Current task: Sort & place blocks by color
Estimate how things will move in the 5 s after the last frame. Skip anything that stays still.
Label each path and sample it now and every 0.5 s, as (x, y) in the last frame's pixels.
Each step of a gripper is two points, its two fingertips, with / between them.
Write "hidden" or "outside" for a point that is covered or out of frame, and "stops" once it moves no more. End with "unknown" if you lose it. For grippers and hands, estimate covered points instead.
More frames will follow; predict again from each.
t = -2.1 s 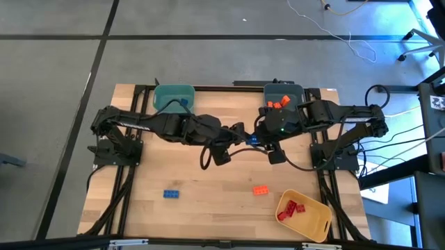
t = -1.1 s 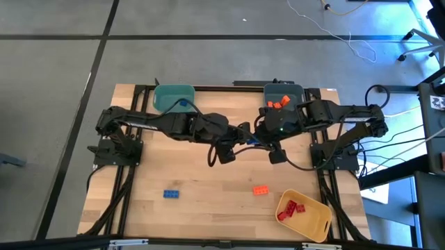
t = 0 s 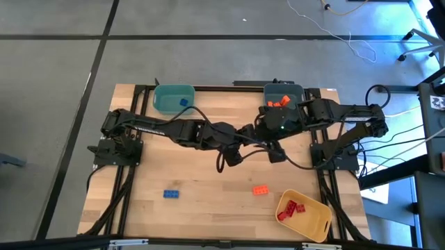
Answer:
long blue block: hidden hidden (229, 119) hidden hidden (184, 97) (180, 100) stops
robot's left gripper: (257, 137)/(254, 138) (248, 133)/(245, 135) (228, 111)/(226, 115) (212, 93)/(211, 97) (187, 80)/(188, 84) (176, 88)/(178, 91) (173, 96)/(175, 98) (170, 100)/(172, 102) (172, 98)/(175, 101) (176, 99)/(180, 105) (181, 91)/(185, 97)
robot's right gripper: (255, 147)/(252, 135) (260, 149)/(257, 134) (269, 151)/(266, 137) stops

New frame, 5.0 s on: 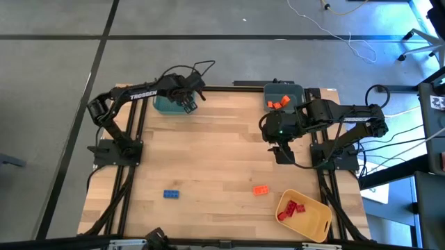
long orange block: (260, 190) (260, 190) (260, 190) (260, 190) (260, 190) (260, 190) (256, 185) (252, 171) (262, 142) (272, 114) (279, 95)
robot's left gripper: (181, 91)/(185, 97) (188, 117)/(190, 125) (183, 125)/(186, 133) (180, 126)/(183, 134) (179, 126)/(181, 134) (179, 126)/(181, 134) (178, 126)/(181, 134) (175, 126)/(177, 134) (174, 125)/(175, 134) (174, 126)/(175, 135) (185, 110)/(189, 118)
robot's right gripper: (269, 151)/(267, 137) (276, 154)/(274, 140) (273, 174)/(269, 161) (261, 195)/(257, 183) (260, 198)/(257, 186) (258, 194)/(256, 188) (256, 191)/(254, 185) (250, 173)/(250, 167) (252, 149)/(253, 142) (260, 114)/(263, 109) (273, 89)/(277, 85)

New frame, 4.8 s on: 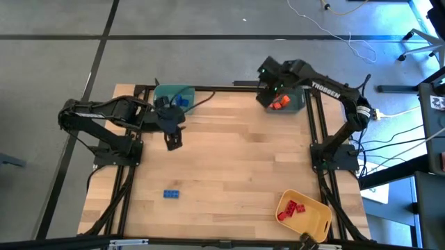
robot's left gripper: (183, 119)/(185, 128) (186, 105)/(190, 113) (186, 105)/(190, 113) (186, 105)/(190, 113) (186, 105)/(190, 113) (180, 124)/(183, 132) (168, 156)/(169, 164) (166, 173)/(167, 181) (160, 176)/(161, 184) (171, 185)/(170, 193) (171, 190)/(170, 198)
robot's right gripper: (267, 95)/(271, 91) (275, 91)/(279, 88) (275, 97)/(279, 95) (274, 99)/(279, 96) (272, 99)/(278, 96) (270, 89)/(270, 89) (261, 80)/(261, 80) (254, 88)/(254, 88) stops

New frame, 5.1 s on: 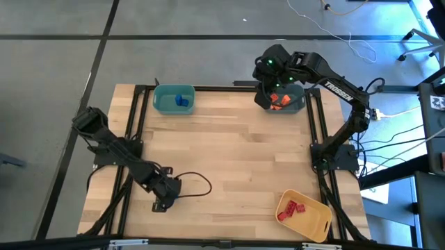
robot's left gripper: (171, 190)/(170, 198) (173, 188)/(173, 195) (173, 187)/(173, 193) (178, 177)/(180, 182) (182, 142)/(186, 146) (171, 106)/(176, 109) (167, 96)/(172, 97) (171, 102)/(176, 103) (170, 102)/(178, 104) (174, 93)/(182, 95) (175, 94)/(179, 98)
robot's right gripper: (254, 91)/(254, 91) (254, 91)/(254, 91) (254, 91)/(254, 91) (254, 92)/(254, 92) (253, 100)/(253, 100) (254, 101)/(254, 101) (254, 101)/(254, 101) (254, 101)/(254, 101) (254, 101)/(254, 101) (265, 95)/(265, 95) (290, 97)/(290, 97)

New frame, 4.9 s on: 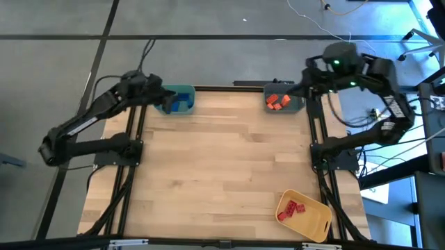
robot's left gripper: (176, 92)/(181, 96) (168, 105)/(168, 105) (144, 110)/(144, 110) (132, 113)/(132, 113) (150, 113)/(150, 113) (170, 120)/(170, 120) (177, 126)/(177, 126) (176, 124)/(176, 124) (175, 119)/(175, 119) stops
robot's right gripper: (285, 94)/(285, 94) (317, 107)/(317, 107) (327, 121)/(327, 121) (339, 129)/(339, 129) (322, 128)/(322, 128) (291, 131)/(291, 131) (281, 137)/(281, 137) stops

